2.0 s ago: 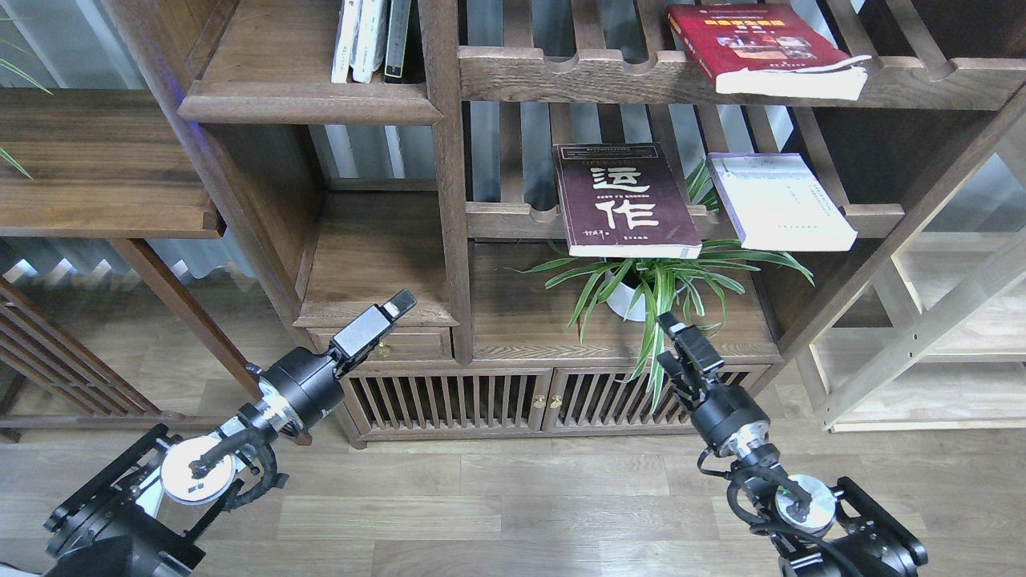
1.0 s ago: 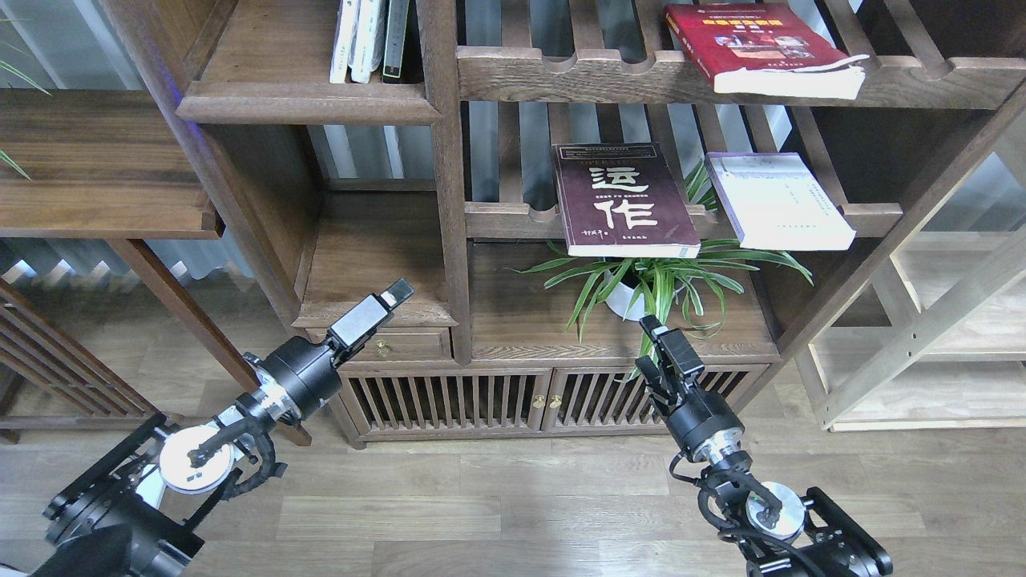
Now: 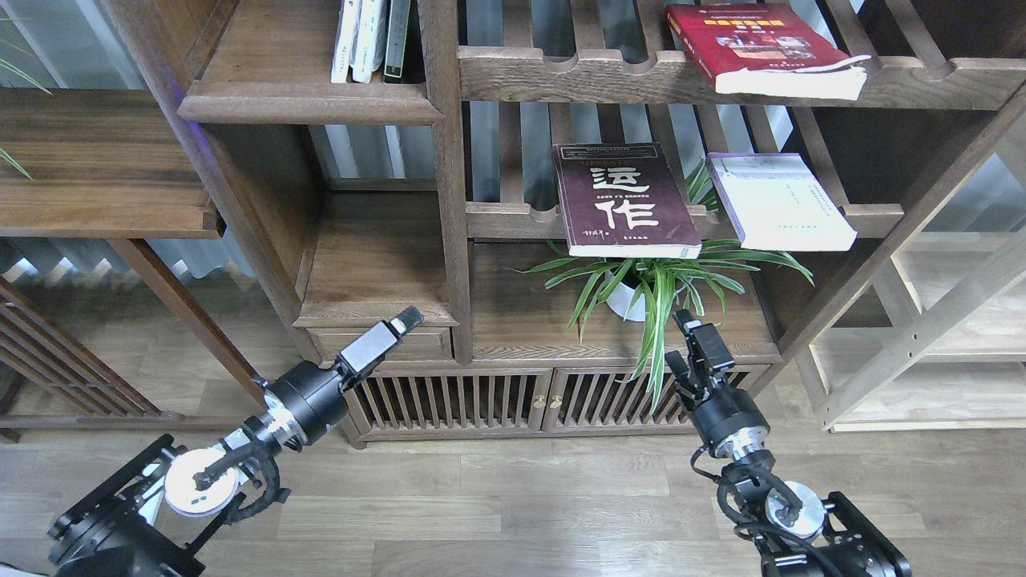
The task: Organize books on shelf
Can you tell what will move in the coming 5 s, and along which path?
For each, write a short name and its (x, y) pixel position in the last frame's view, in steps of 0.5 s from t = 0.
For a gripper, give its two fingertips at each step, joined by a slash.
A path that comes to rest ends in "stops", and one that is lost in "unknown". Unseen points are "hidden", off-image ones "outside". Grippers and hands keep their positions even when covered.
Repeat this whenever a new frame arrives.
robot's left gripper: (396, 303)/(439, 359) (400, 309)/(442, 366) (396, 309)/(440, 364) (393, 322)/(437, 376) (392, 331)/(437, 385) (387, 329)/(432, 382) (384, 328)/(430, 381) (385, 325)/(431, 377) (377, 317)/(425, 369) (376, 314)/(424, 365) (371, 309)/(419, 360)
robot's right gripper: (705, 330)/(647, 345) (718, 330)/(660, 343) (720, 336)/(662, 349) (713, 342)/(655, 354) (707, 324)/(648, 338) (731, 278)/(670, 282) (760, 271)/(698, 271) (789, 254)/(725, 254) (801, 244)/(737, 245) (808, 238)/(743, 237) (796, 253)/(733, 253)

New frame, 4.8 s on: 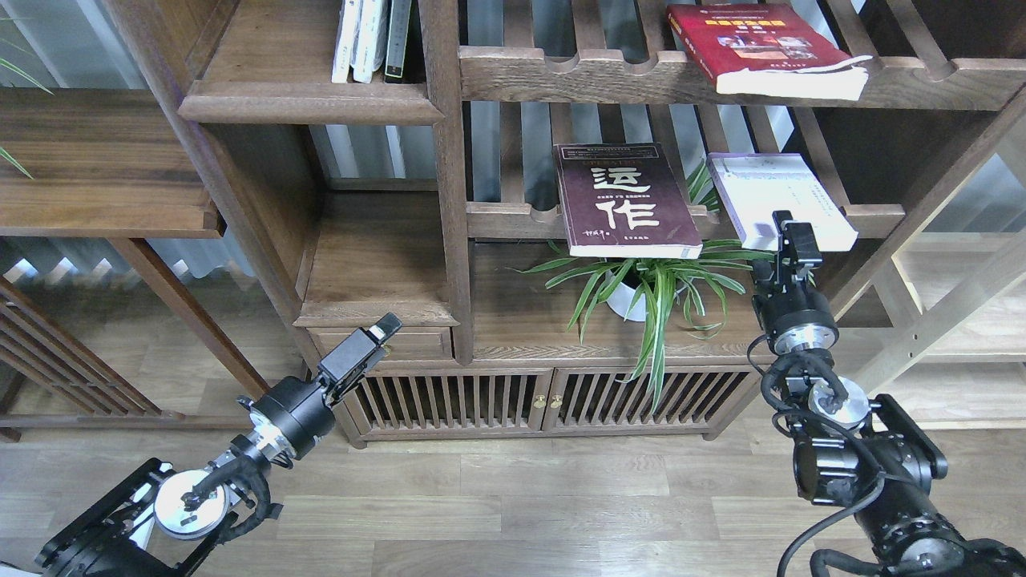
pale lavender book: (779, 200) (779, 200) (779, 200) (779, 200) (779, 200) (779, 200) (777, 194) (775, 174) (766, 172) (744, 185) (715, 194)
robot's left gripper: (373, 311)/(422, 363) (367, 311)/(416, 362) (364, 313)/(413, 363) (361, 314)/(410, 363) (354, 312)/(405, 359) (348, 311)/(399, 357) (346, 312)/(397, 359) (346, 313)/(397, 360) (341, 321)/(391, 366) stops
robot's right gripper: (797, 247)/(734, 247) (796, 241)/(733, 241) (824, 244)/(759, 244) (820, 242)/(757, 242) (819, 236)/(772, 237) (805, 236)/(772, 237) (793, 227)/(790, 227) (790, 205)/(787, 205) (783, 201)/(780, 201) (757, 229)/(755, 229) (726, 231)/(723, 231)

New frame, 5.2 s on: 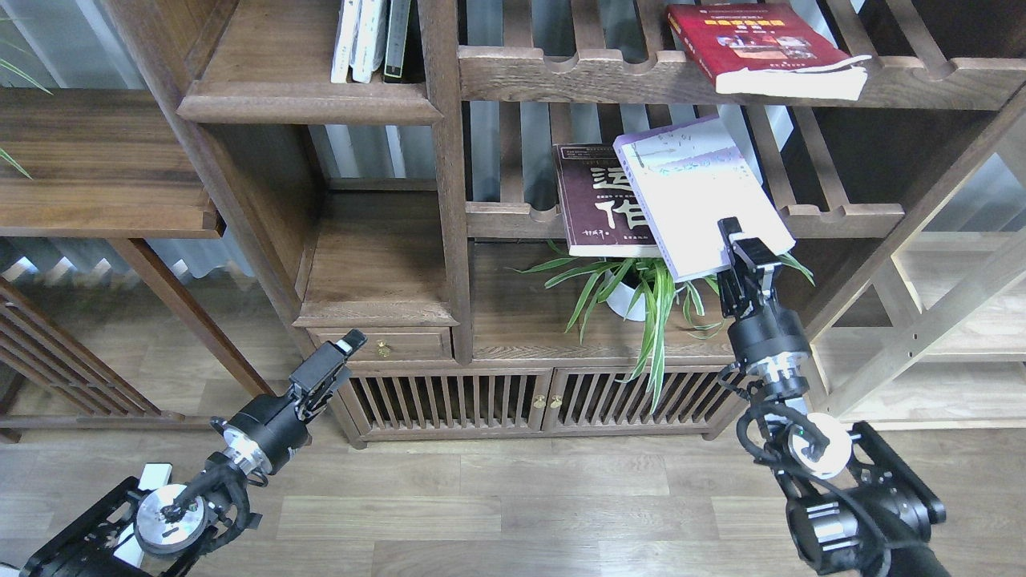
pale lavender book: (702, 197) (651, 207) (598, 222) (552, 242) (499, 256) (472, 278) (463, 292) (465, 298) (465, 300) (471, 304) (480, 309)
robot's left gripper: (338, 333)/(388, 377) (354, 329)/(402, 376) (366, 301)/(413, 351) (390, 267)/(439, 321) (435, 262)/(485, 320) (446, 272)/(495, 331) (449, 280)/(495, 334) (474, 297)/(497, 324) (475, 308)/(485, 319) (471, 313)/(475, 317) (459, 317)/(461, 319)
robot's right gripper: (723, 231)/(721, 232) (689, 244)/(687, 245) (626, 255)/(624, 256) (582, 269)/(581, 270) (540, 280)/(538, 281) (516, 297)/(515, 298) (507, 312)/(506, 313) (507, 316)/(506, 318) (511, 316)/(509, 317) (517, 319)/(513, 322) (534, 330)/(527, 335)

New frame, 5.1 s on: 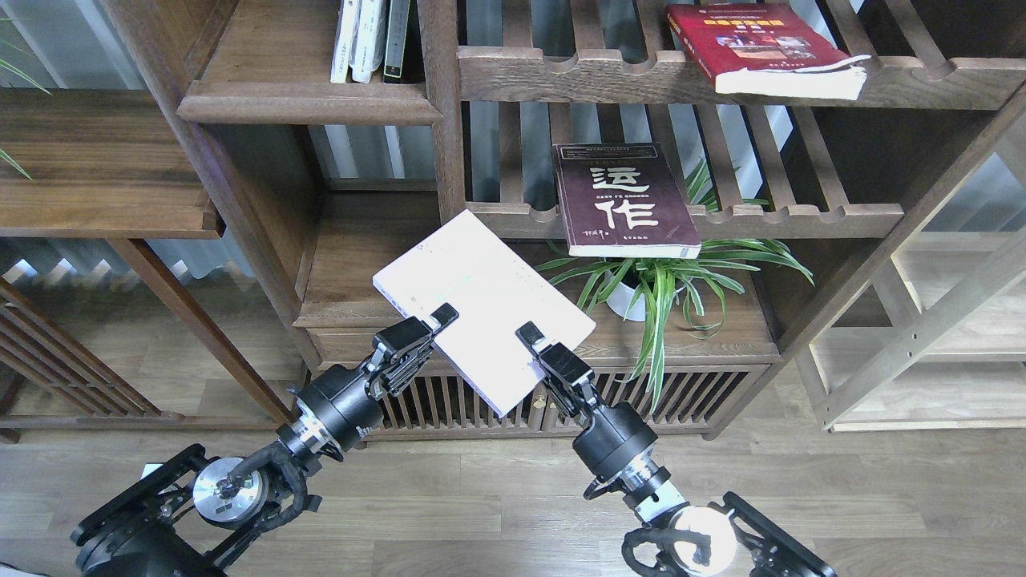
pale lavender book: (483, 311) (480, 316) (474, 320) (462, 321) (447, 320) (431, 318) (409, 311) (347, 291) (308, 267) (302, 254) (290, 247)
robot's left gripper: (460, 315)/(464, 319) (466, 309)/(486, 331) (470, 321)/(472, 323) (465, 329)/(466, 330) (453, 325)/(453, 325) (436, 334)/(436, 335) (419, 325)/(420, 325) (340, 298)/(340, 298) (301, 275)/(303, 278) (317, 267)/(319, 269) (317, 275)/(319, 276)
robot's right gripper: (533, 330)/(527, 334) (525, 338)/(522, 340) (520, 342)/(517, 344) (531, 334)/(515, 346) (558, 328)/(511, 361) (620, 350)/(562, 381) (654, 396)/(600, 423) (674, 404)/(618, 428) (680, 402)/(624, 424) (691, 400)/(634, 420) (692, 397)/(635, 417)

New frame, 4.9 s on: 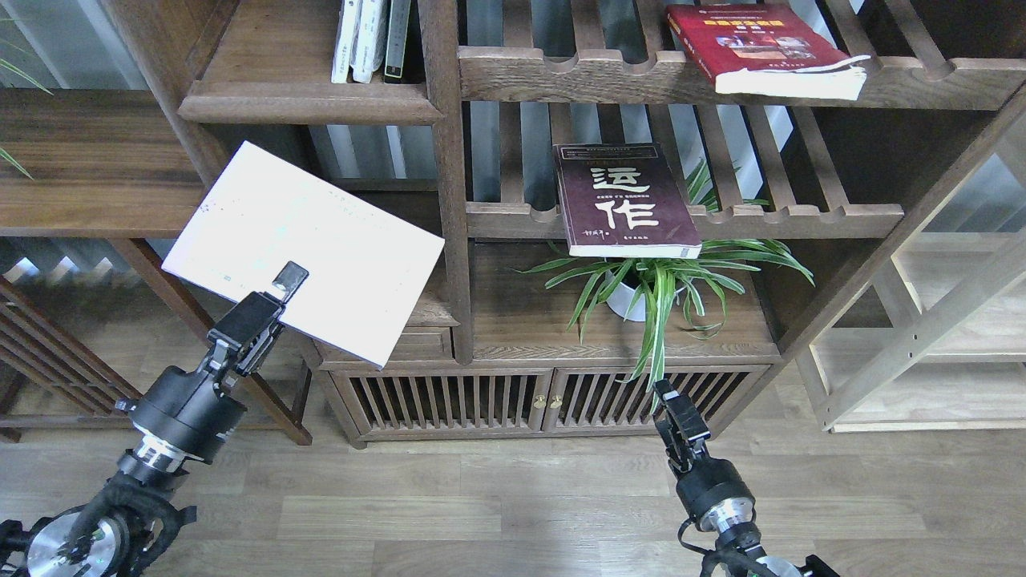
pale lavender book: (303, 253) (251, 226) (186, 159) (130, 83) (110, 29) (157, 10) (175, 5) (151, 6) (178, 6) (212, 1) (229, 0)
robot's left gripper: (315, 270)/(317, 271) (272, 253)/(274, 254) (134, 161)/(136, 163) (66, 74)/(69, 77) (84, 6)/(87, 9) outside outside outside outside outside outside
robot's right gripper: (691, 398)/(634, 417) (694, 399)/(637, 417) (706, 392)/(649, 412) (702, 393)/(645, 413) (699, 394)/(642, 414) (702, 402)/(645, 421) (712, 404)/(655, 425) (712, 404)/(655, 424) (717, 407)/(660, 427) (723, 423)/(666, 442) (731, 445)/(673, 462)

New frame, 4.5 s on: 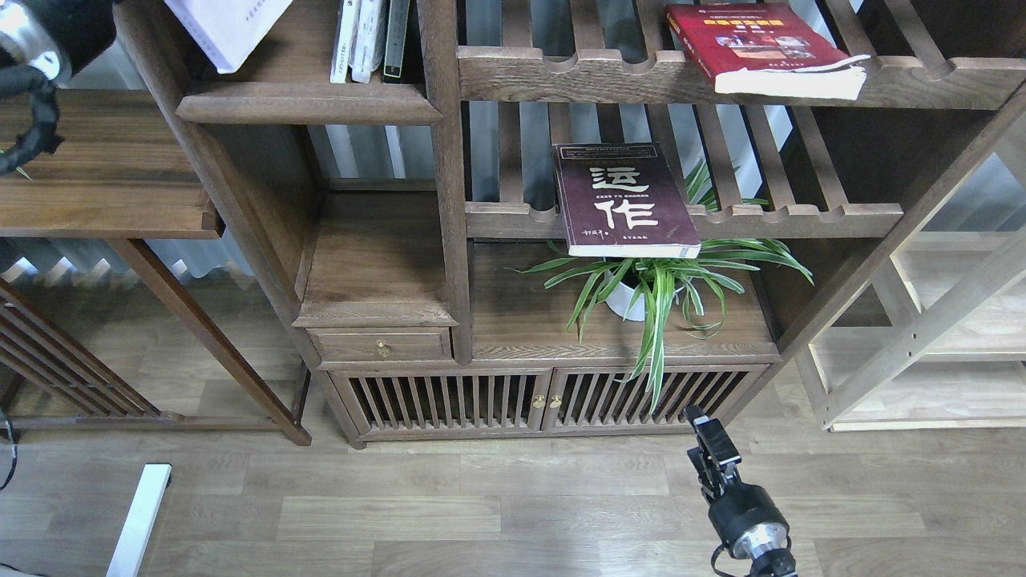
pale lavender book: (215, 0) (230, 0) (246, 0) (257, 1) (277, 4) (280, 8) (283, 10) (285, 18) (299, 25) (318, 26) (321, 23)
robot's left gripper: outside outside outside outside outside outside outside outside outside/(280, 0) outside/(327, 27) outside/(329, 11)
robot's right gripper: (724, 426)/(667, 445) (730, 445)/(672, 462) (732, 456)/(674, 473) (734, 458)/(676, 475) (734, 462)/(676, 478) (732, 463)/(673, 480) (732, 461)/(674, 477) (732, 462)/(674, 478) (736, 471)/(677, 486) (738, 480)/(679, 495) (742, 491)/(683, 506)

